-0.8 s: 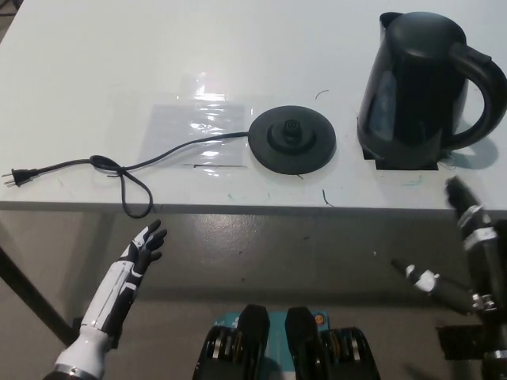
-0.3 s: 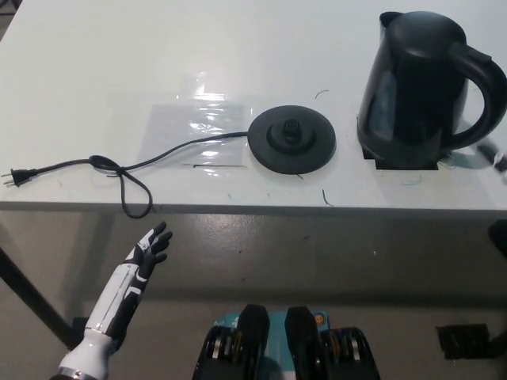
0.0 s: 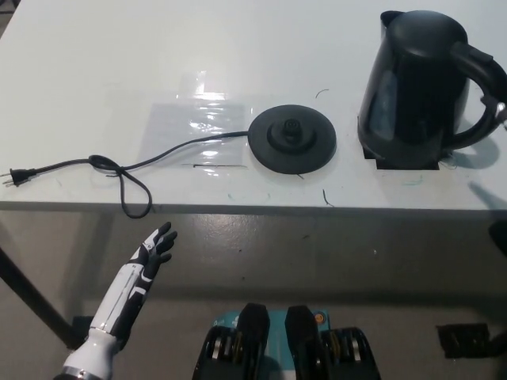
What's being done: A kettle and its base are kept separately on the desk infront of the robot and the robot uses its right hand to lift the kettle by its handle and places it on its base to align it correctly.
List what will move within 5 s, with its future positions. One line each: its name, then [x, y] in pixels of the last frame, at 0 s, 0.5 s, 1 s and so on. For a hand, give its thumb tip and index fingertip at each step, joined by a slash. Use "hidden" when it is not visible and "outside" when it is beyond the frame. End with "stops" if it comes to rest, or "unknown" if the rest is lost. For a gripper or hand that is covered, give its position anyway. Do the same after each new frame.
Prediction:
black electric kettle: [424, 90] [425, 89] [425, 89] [434, 89] [454, 89] [455, 87] [427, 54] [377, 44] [319, 44] [301, 54] [305, 60]
right robot hand: [482, 99]/[505, 67] [457, 89]/[504, 61] [460, 100]/[498, 60] [475, 101]/[499, 55] [503, 90]/[505, 44] [501, 83]/[505, 39] [479, 29]/[488, 8] [428, 5]/[444, 0] [363, 2]/[385, 0] [334, 10]/[353, 0] [333, 16]/[351, 0]

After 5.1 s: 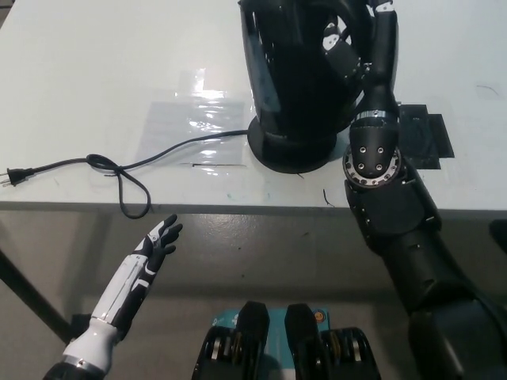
black electric kettle: [306, 60] [297, 63] [284, 70] [282, 74] [298, 80] [307, 82] [303, 87] stops
right robot hand: [334, 17]/[352, 0] [320, 29]/[337, 0] [295, 38]/[314, 2] [306, 49]/[318, 4] [340, 55]/[347, 16] [355, 58]/[360, 21] [353, 66]/[358, 31] [356, 74]/[387, 29] [344, 105]/[372, 79] [321, 97]/[376, 22] [369, 56]/[414, 4]

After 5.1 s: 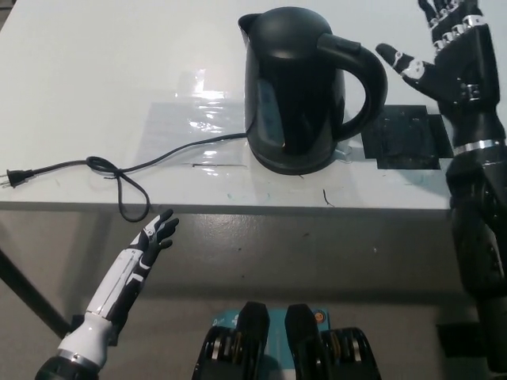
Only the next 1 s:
right robot hand: [379, 47]/[421, 0] [442, 96]/[505, 51] [421, 271]/[500, 182]

